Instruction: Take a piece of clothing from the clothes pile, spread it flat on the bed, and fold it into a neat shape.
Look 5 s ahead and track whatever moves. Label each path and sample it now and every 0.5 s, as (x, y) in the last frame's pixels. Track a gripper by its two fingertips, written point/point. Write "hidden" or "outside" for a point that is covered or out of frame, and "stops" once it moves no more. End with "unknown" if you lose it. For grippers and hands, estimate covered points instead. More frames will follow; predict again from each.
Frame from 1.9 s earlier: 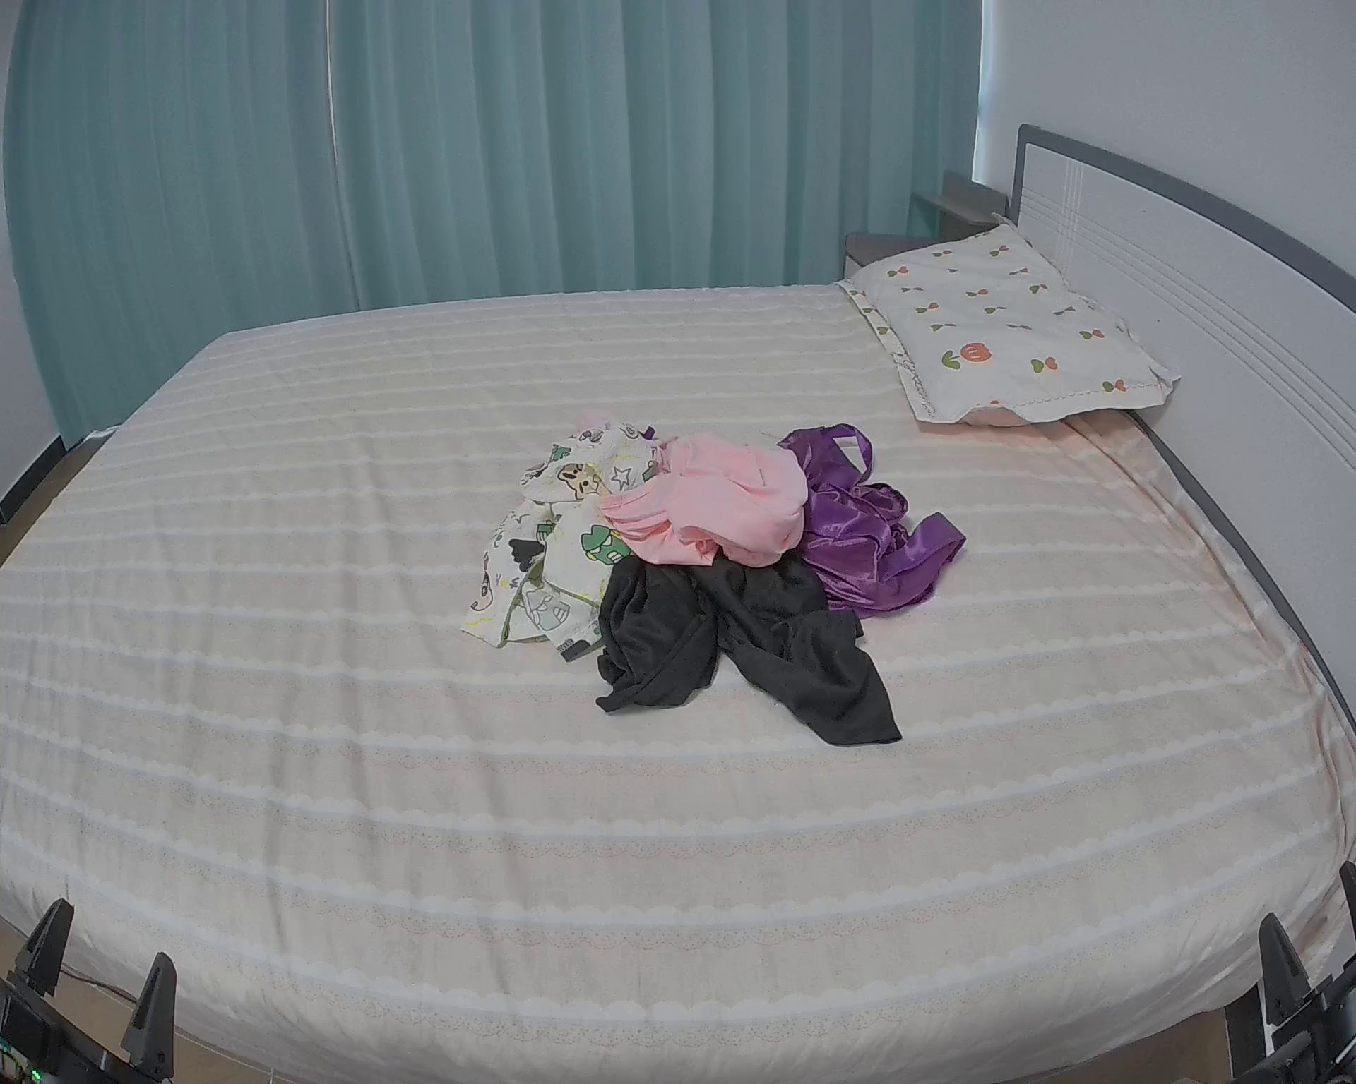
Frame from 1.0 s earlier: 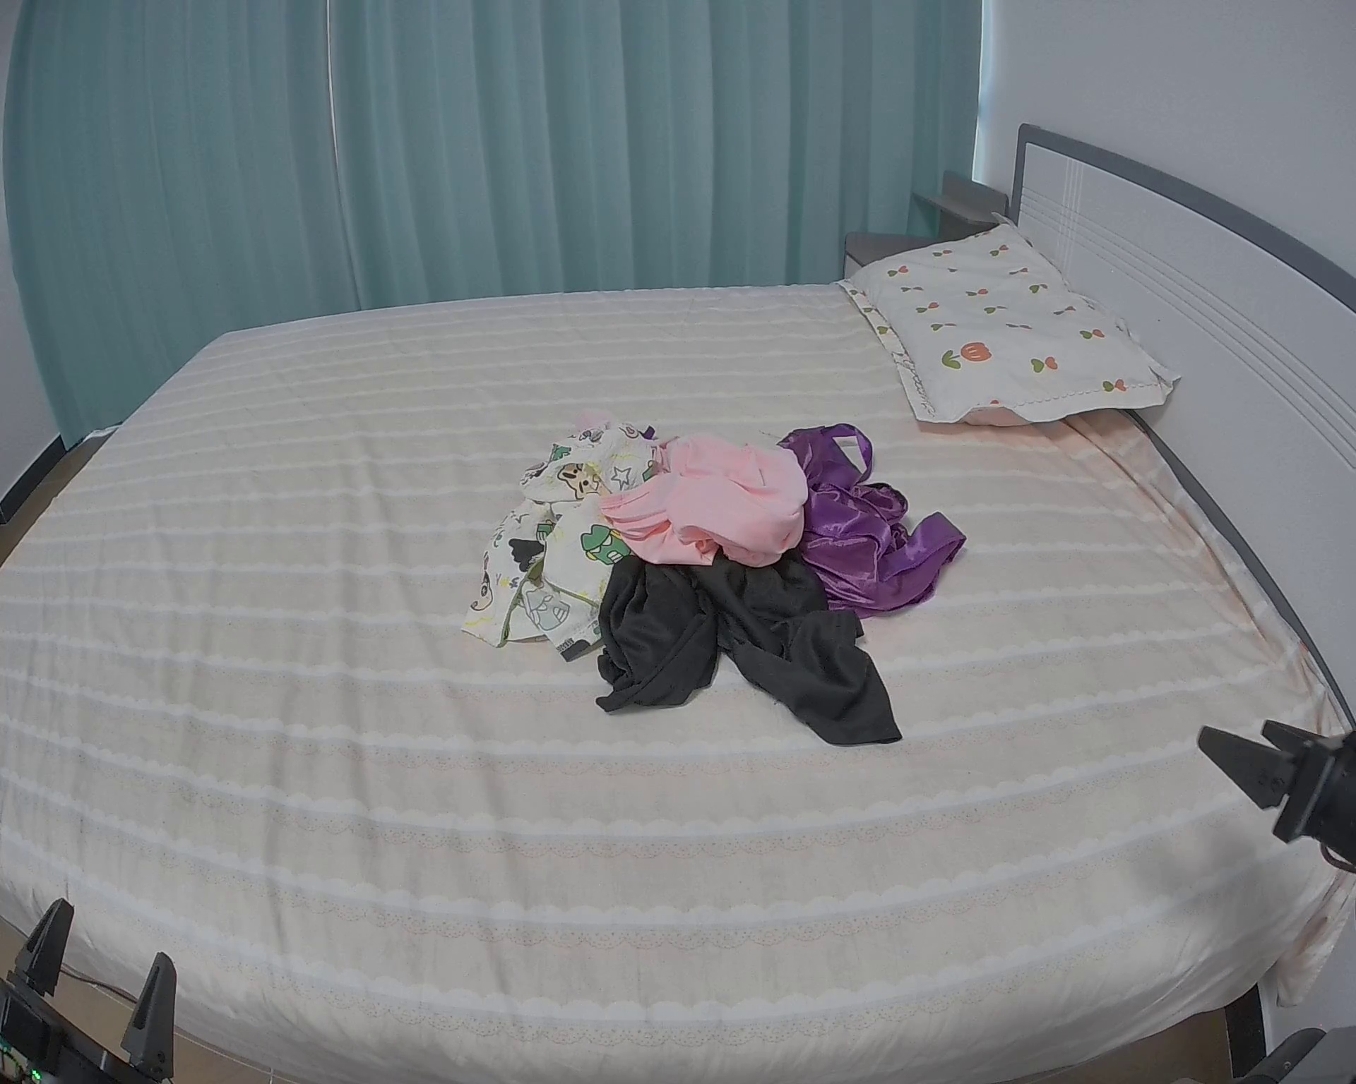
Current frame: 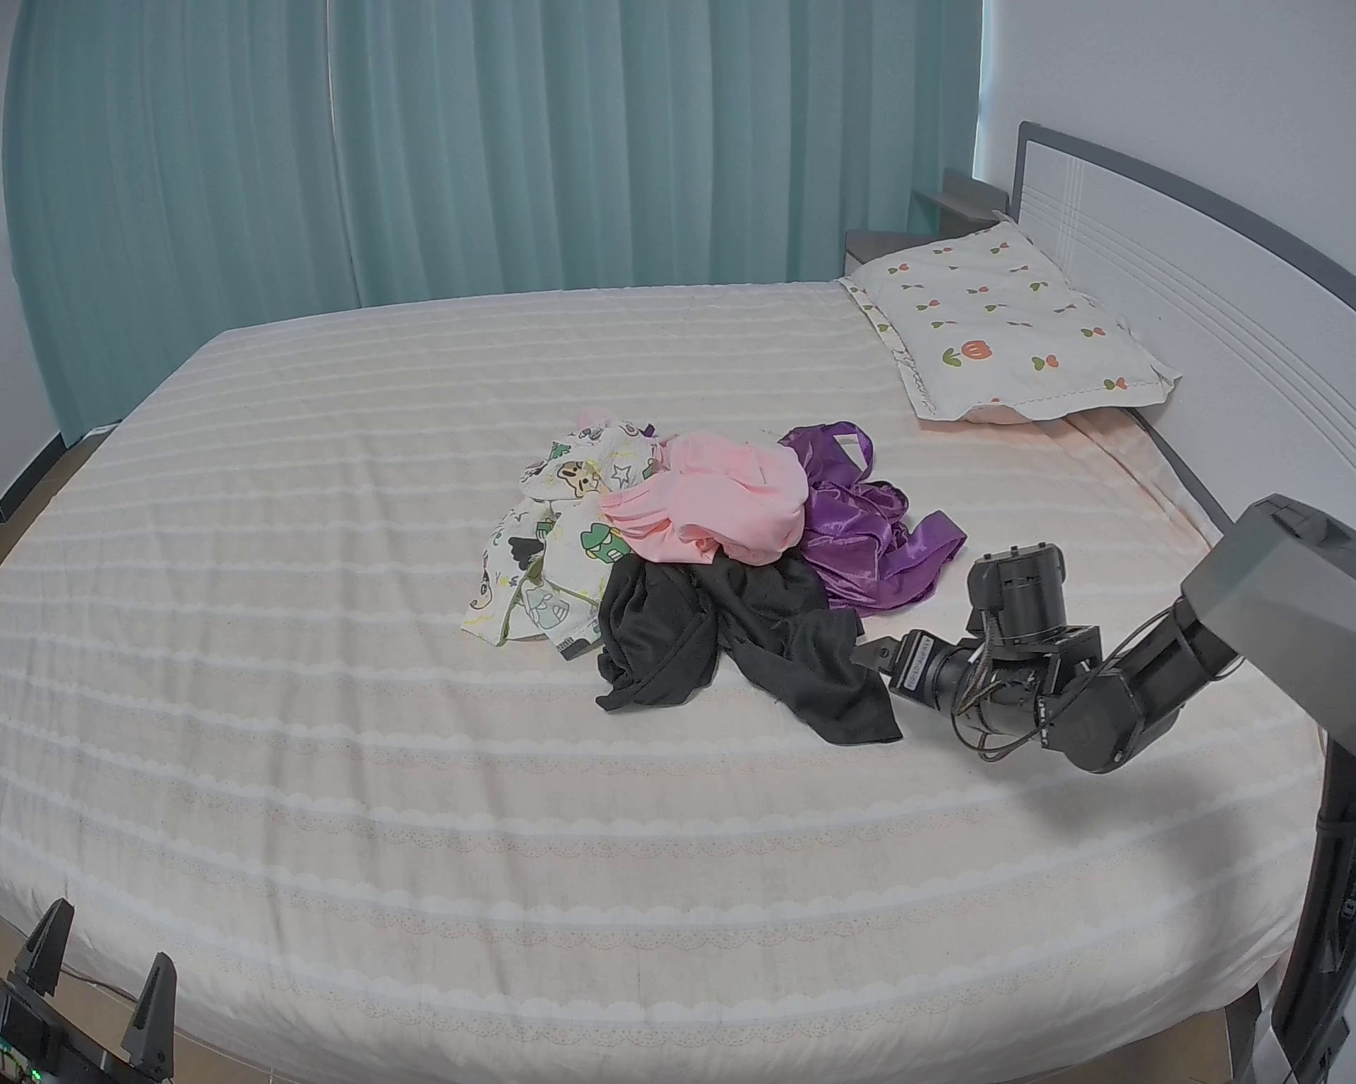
robot's left gripper: (68, 904)/(164, 957) (68, 904)/(164, 957) (68, 903)/(165, 957) (10, 791)/(89, 861) (170, 691)/(264, 720) (409, 691)/(517, 691) (595, 700)/(698, 696) (594, 692)/(694, 686) (581, 679)/(683, 672) (612, 689)/(679, 684) (612, 673)/(622, 671)
robot's right gripper: (861, 648)/(940, 686) (799, 663)/(880, 695) (840, 697)/(845, 699) (858, 693)/(863, 695) (874, 699)/(878, 702) (878, 702)/(883, 706) (878, 708)/(882, 712) (878, 709)/(882, 713) (877, 709)/(882, 713) (877, 708)/(881, 711) (869, 693)/(874, 697)

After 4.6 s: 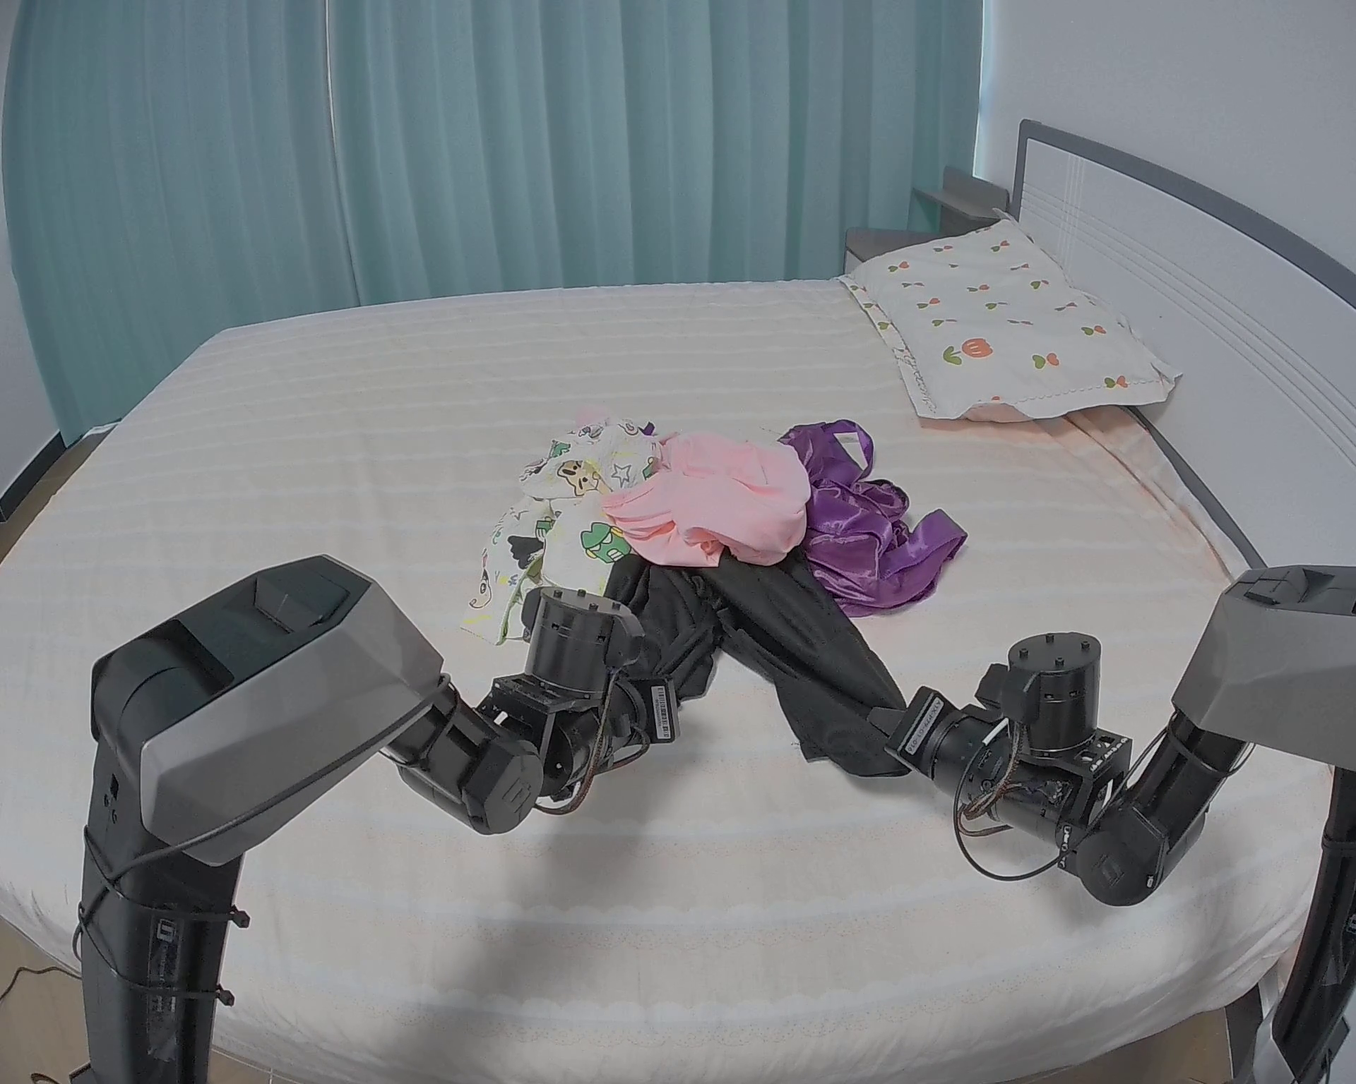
black T-shirt: (748, 644) (755, 630) (762, 615) (769, 601) (762, 611) (754, 621) (745, 628) (733, 631) (703, 631) (695, 635) (695, 646)
robot's left gripper: (631, 692)/(656, 690) (603, 653)/(614, 651) (521, 447)/(533, 441) (477, 496)/(488, 489) (492, 574)/(503, 567) (481, 587)/(492, 580) (462, 570)/(473, 562) (438, 562)/(448, 554) (412, 554)/(423, 546) (388, 554)/(398, 545) (369, 564)/(379, 556)
robot's right gripper: (877, 708)/(881, 711) (870, 672)/(874, 676) (990, 338)/(991, 344) (991, 410)/(993, 417) (977, 496)/(979, 502) (977, 503)/(979, 508) (974, 492)/(976, 497) (946, 476)/(949, 482) (910, 456)/(913, 462) (916, 453)/(920, 459) (937, 452)/(940, 458)

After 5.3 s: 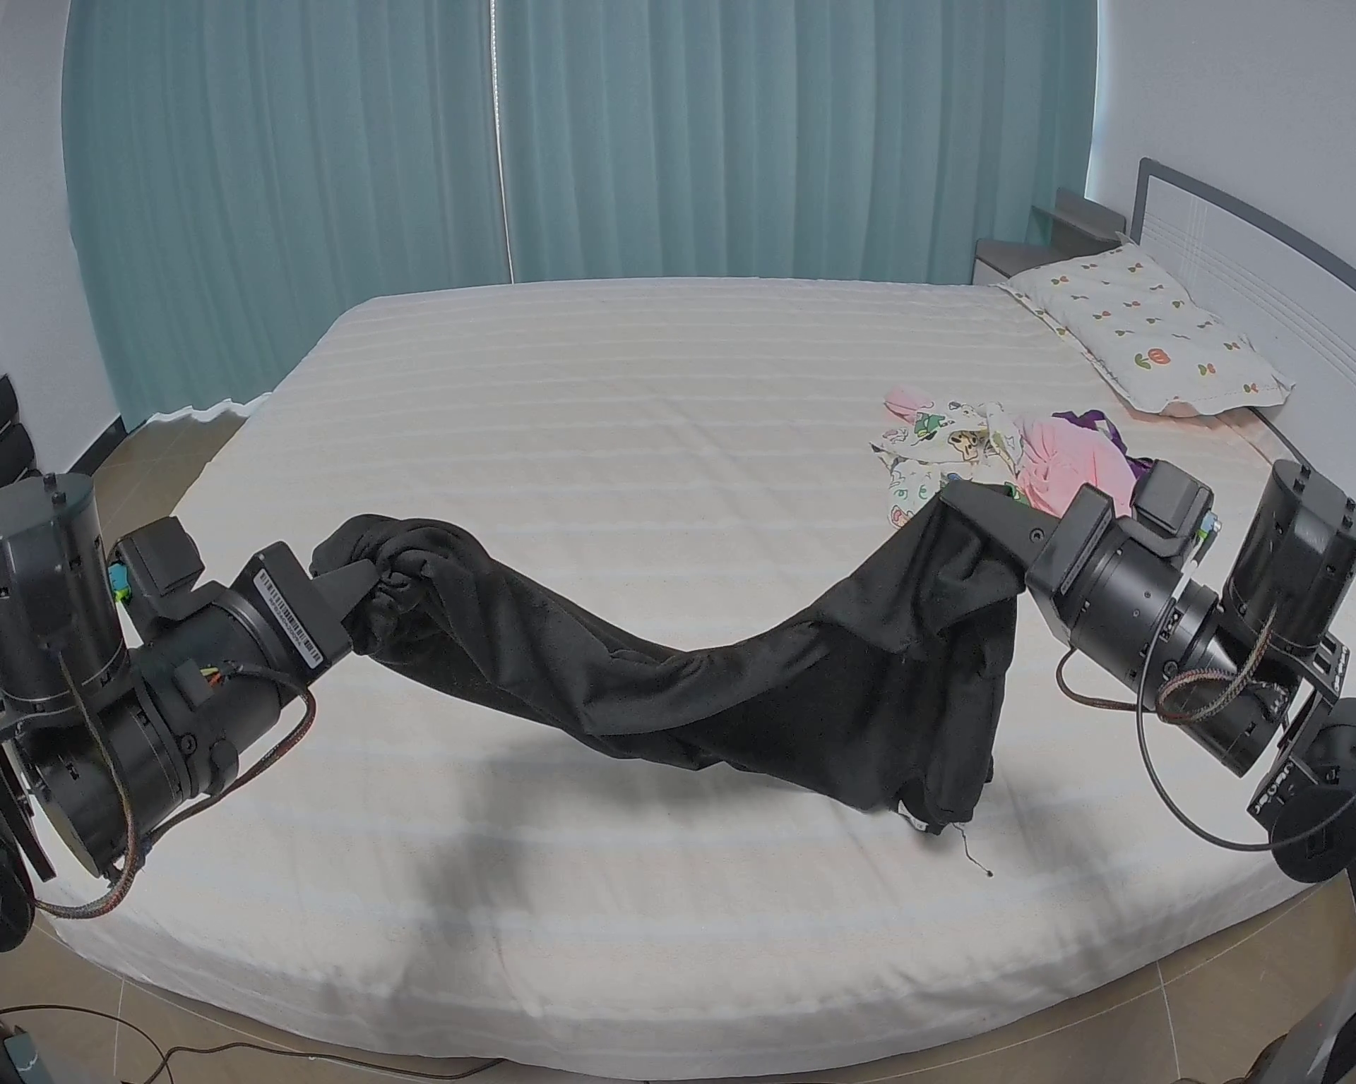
black T-shirt: (703, 665) (720, 677) (772, 568) (786, 453) (746, 519) (750, 603) (755, 687) (758, 760) (756, 779) stops
robot's left gripper: (365, 583)/(375, 574) (374, 620)/(383, 611) (332, 502)/(339, 490) (253, 337)/(259, 321) (343, 411)/(351, 399) (417, 464)/(427, 454) (465, 543)/(473, 535) (447, 593)/(517, 514) (425, 633)/(487, 559) (429, 667)/(494, 595) (450, 652)/(518, 580)
robot's right gripper: (960, 480)/(963, 485) (995, 548)/(997, 552) (1151, 380)/(1148, 387) (1215, 78)/(1214, 87) (1077, 198)/(1079, 204) (1026, 261)/(1028, 267) (968, 350)/(971, 355) (899, 392)/(951, 452) (926, 468)/(973, 537) (971, 494)/(1016, 565) (994, 512)/(1035, 587)

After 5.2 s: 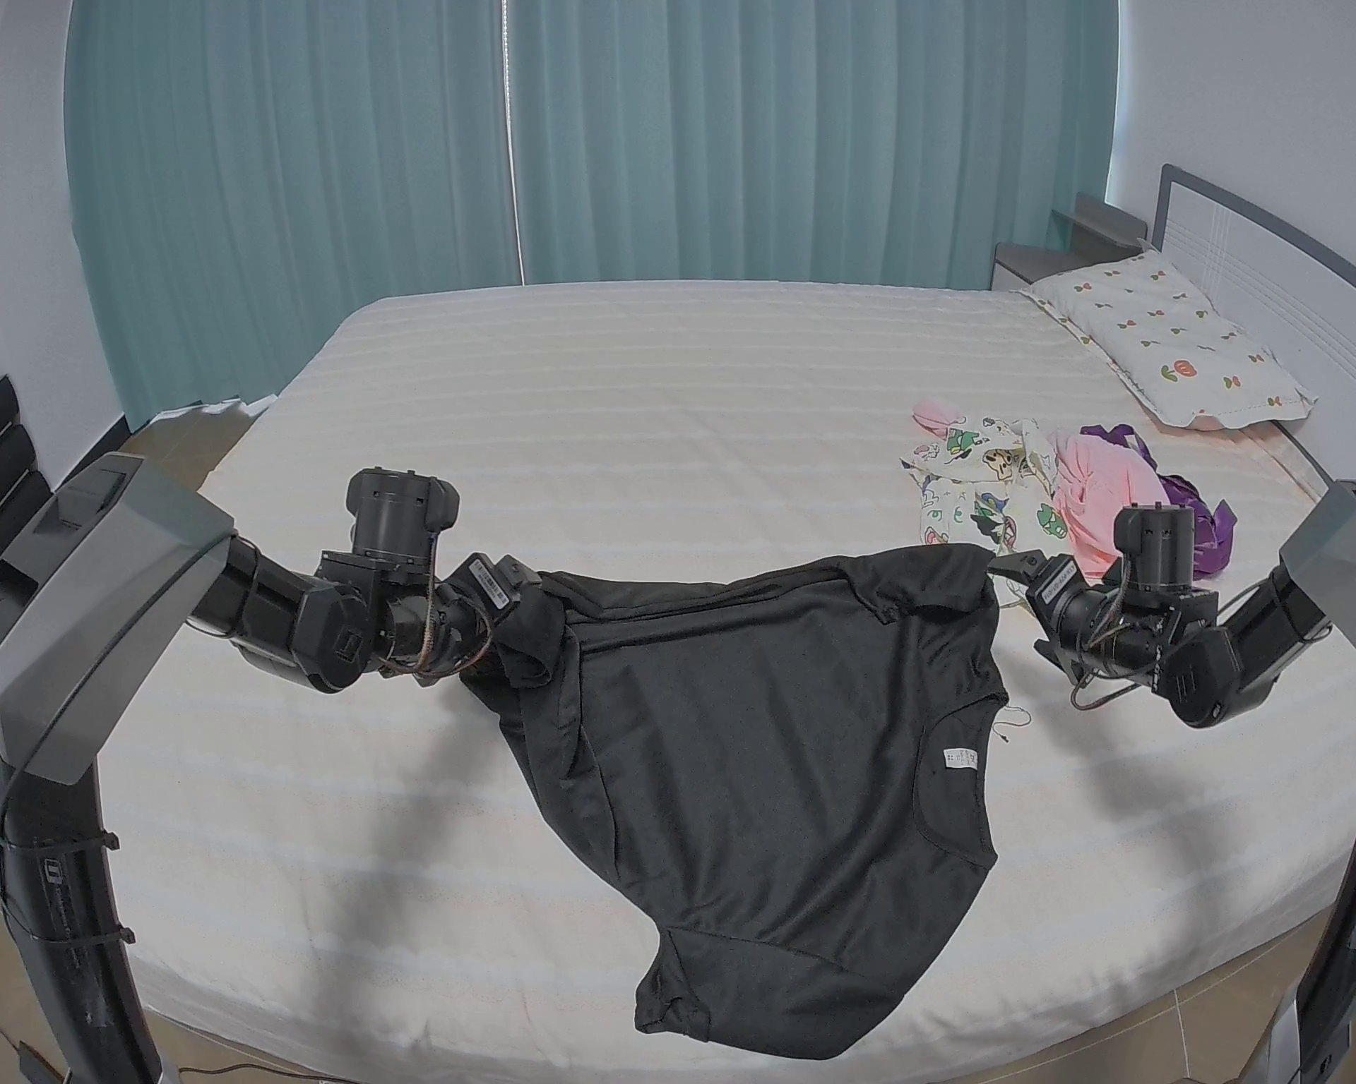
black T-shirt: (756, 779) (756, 779) (746, 773) (735, 769) (735, 769) (735, 769) (764, 757) (818, 737) (828, 735) (819, 736) (796, 740)
robot's left gripper: (463, 650)/(536, 583) (514, 607)/(521, 603) (456, 576)/(462, 571) (359, 583)/(429, 524) (352, 639)/(423, 580) (365, 660)/(433, 593) (372, 688)/(442, 619) (433, 711)/(515, 646) (510, 661)/(588, 596) (522, 665)/(528, 661) (447, 732)/(453, 728)
robot's right gripper: (996, 559)/(1038, 635) (979, 593)/(1022, 667) (973, 599)/(1017, 672) (932, 682)/(986, 744) (933, 722)/(992, 777) (921, 733)/(984, 784) (989, 735)/(992, 738) (1064, 649)/(1067, 653) (1028, 634)/(1073, 693) (1020, 659)/(1066, 718) (989, 742)/(1044, 794)

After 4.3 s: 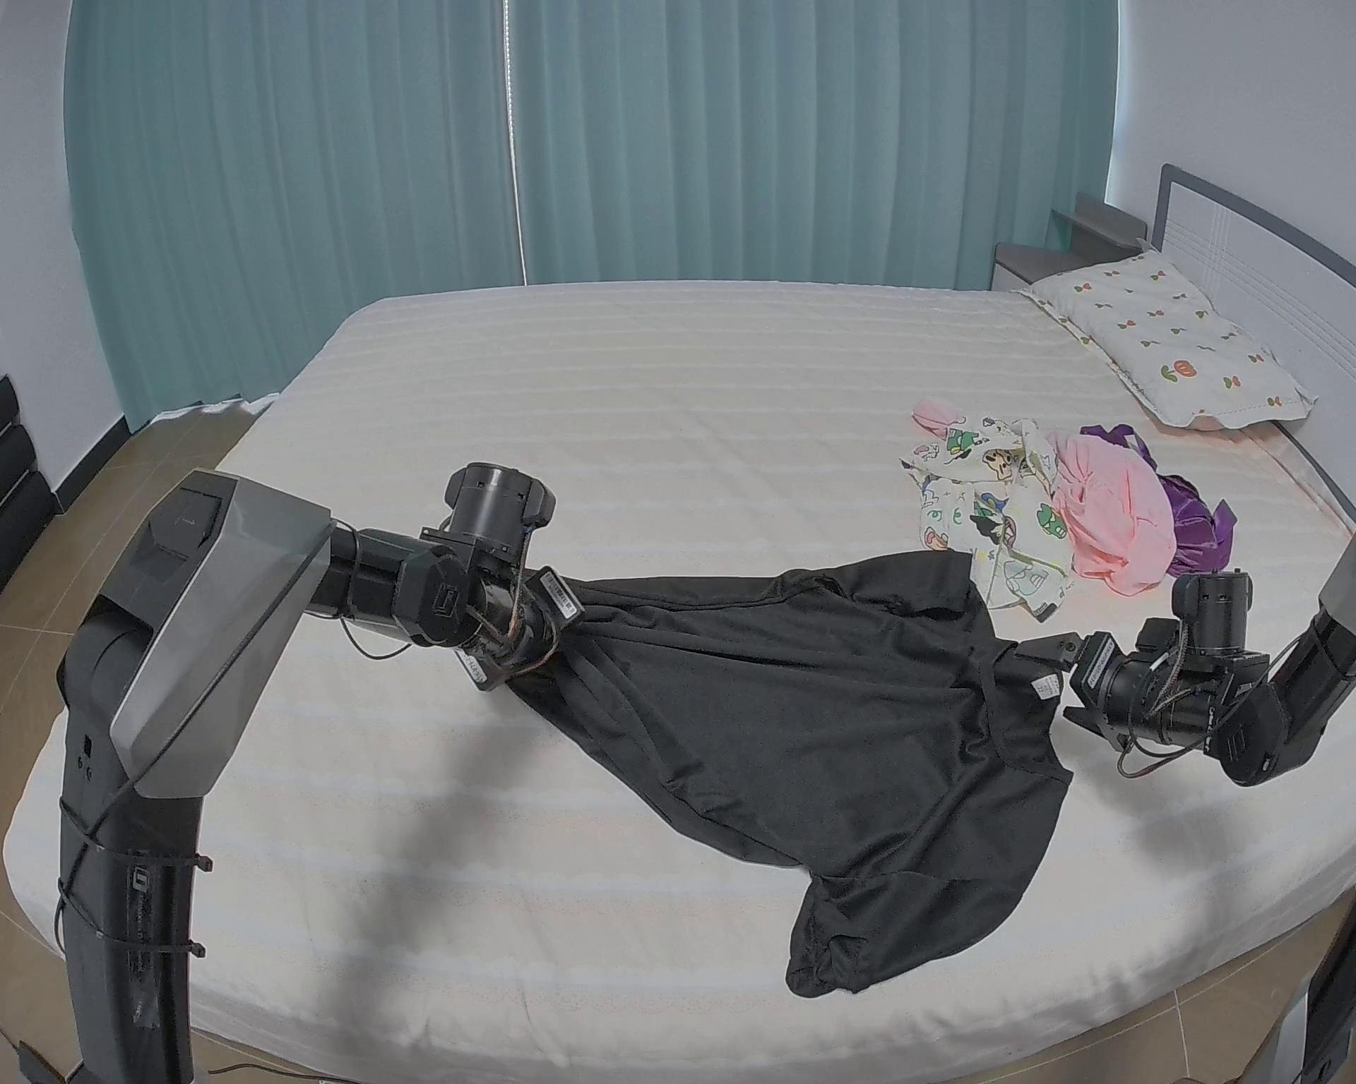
black T-shirt: (828, 735) (805, 738) (782, 742) (763, 745) (756, 770) (742, 800) (720, 828) (716, 831) (714, 832) (714, 832) (706, 823)
robot's left gripper: (524, 659)/(577, 618) (478, 685)/(483, 681) (406, 786)/(412, 783) (378, 824)/(385, 821) (371, 834)/(377, 831) (333, 900)/(340, 898) (310, 966)/(354, 962) (287, 872)/(396, 840) (348, 745)/(436, 692) (368, 723)/(447, 671) (396, 670)/(401, 666)
robot's right gripper: (1023, 644)/(1068, 704) (1003, 702)/(1053, 758) (974, 816)/(1035, 859) (924, 879)/(994, 911) (977, 910)/(981, 912) (1068, 926)/(1072, 927) (1065, 907)/(1081, 909) (1043, 800)/(1112, 837) (1033, 770)/(1100, 813) (1019, 774)/(1088, 815) (1015, 780)/(1085, 820)

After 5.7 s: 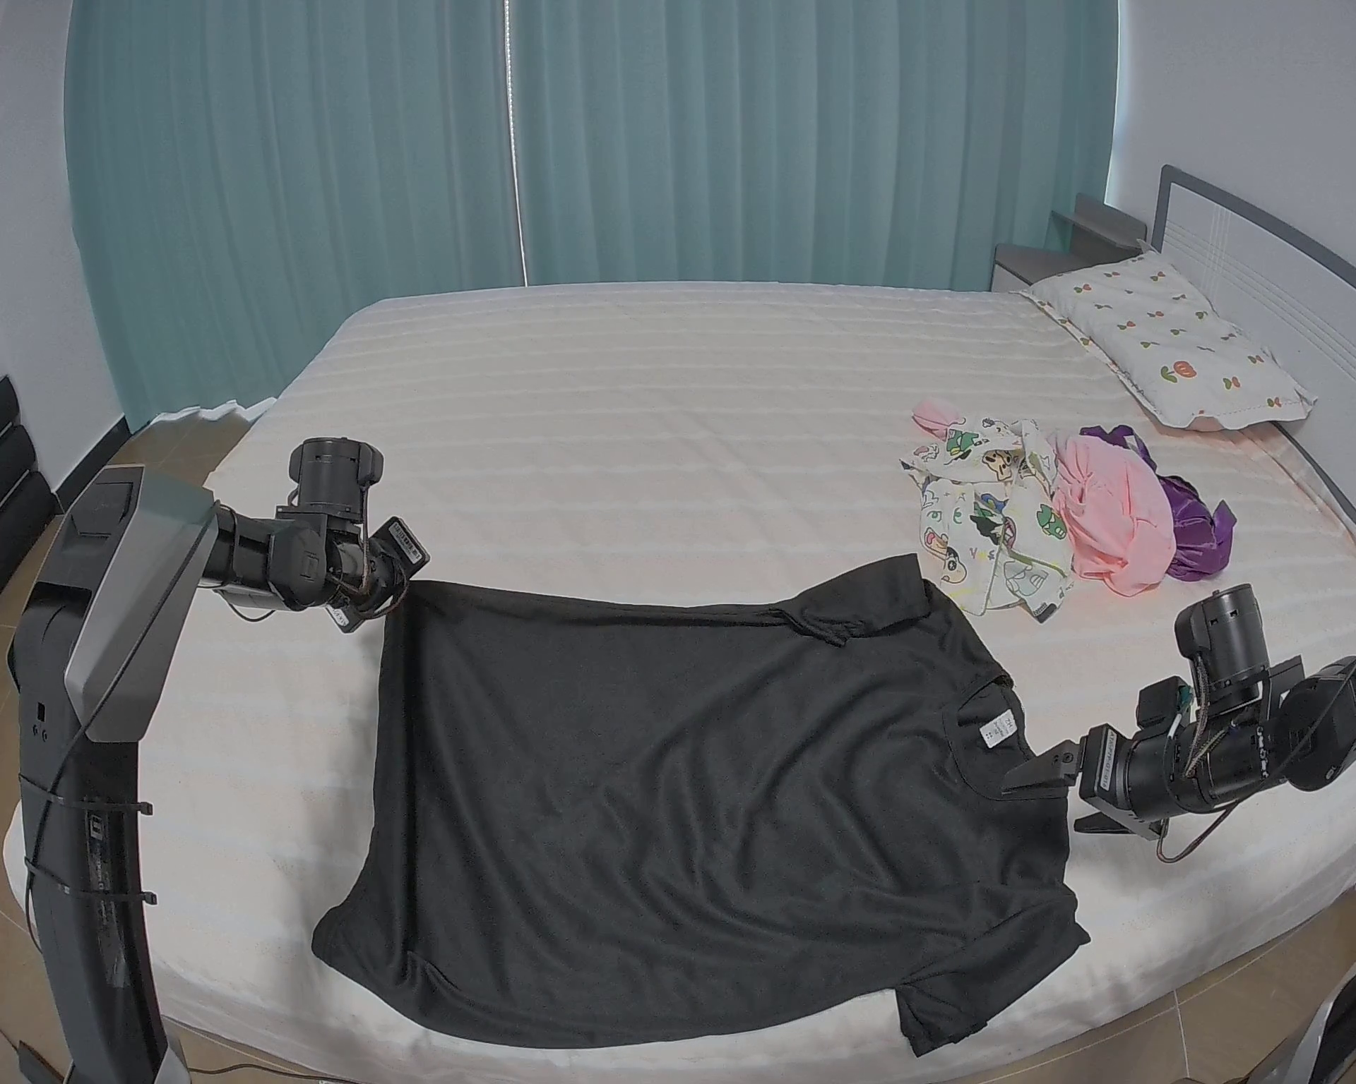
robot's left gripper: (399, 582)/(404, 578) (360, 611)/(420, 555) (339, 659)/(396, 588) (335, 728)/(378, 638) (341, 748)/(384, 656) (343, 753)/(385, 662) (343, 756)/(385, 665) (343, 758)/(385, 666) (343, 759)/(386, 668) (344, 765)/(387, 673) (322, 851)/(378, 773)
robot's right gripper: (1009, 779)/(1078, 818) (1008, 716)/(1070, 774) (947, 582)/(997, 667) (845, 554)/(895, 632) (852, 476)/(887, 555) (876, 427)/(903, 502) (841, 516)/(889, 584) (807, 529)/(857, 596) (831, 399)/(851, 480) (852, 462)/(889, 535) (907, 545)/(956, 621)

